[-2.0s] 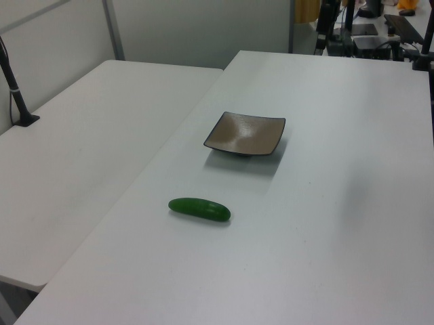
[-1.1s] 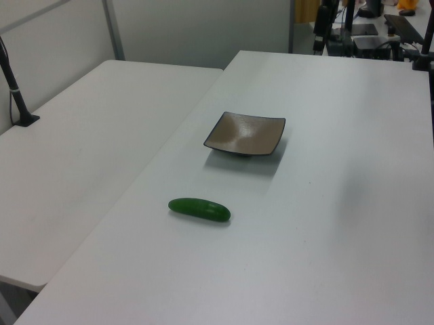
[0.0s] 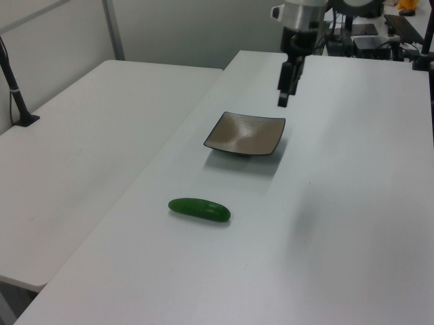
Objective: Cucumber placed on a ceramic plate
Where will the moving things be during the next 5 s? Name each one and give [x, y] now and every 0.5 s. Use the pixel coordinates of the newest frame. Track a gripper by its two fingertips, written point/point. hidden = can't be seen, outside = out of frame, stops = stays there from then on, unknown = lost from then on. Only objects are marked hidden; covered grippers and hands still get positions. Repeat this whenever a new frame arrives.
green cucumber: [199, 209] [199, 209] [199, 209] [199, 209] [199, 209] [199, 209] [199, 210] [197, 206] [196, 186] [212, 147] [241, 106]
gripper: [291, 96]/[283, 107] [252, 121]/[240, 134] [217, 150]/[206, 167] [199, 175]/[188, 195] [197, 192]/[187, 213] [198, 198]/[188, 220] [196, 207]/[190, 221] [195, 208]/[190, 219] [189, 187]/[183, 198] [206, 152]/[199, 161] [242, 109]/[234, 116]

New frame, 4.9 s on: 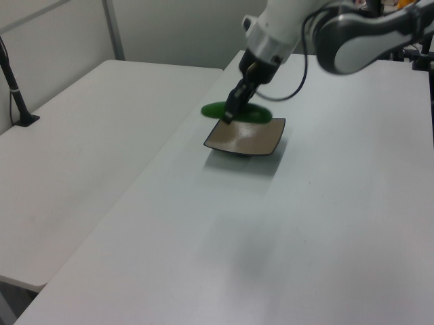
green cucumber: [237, 112] [257, 85] [268, 71] [260, 85] [252, 106] [248, 120] [248, 128] [248, 132] stops
gripper: [233, 115]/[225, 123] [260, 88]/[255, 93] [270, 71]/[266, 77] [256, 89]/[251, 95] [249, 114]/[244, 120] [244, 126]/[239, 132] [246, 125]/[239, 135] [248, 113]/[239, 125] [277, 83]/[269, 95] [320, 49]/[310, 59] [345, 43]/[335, 53]

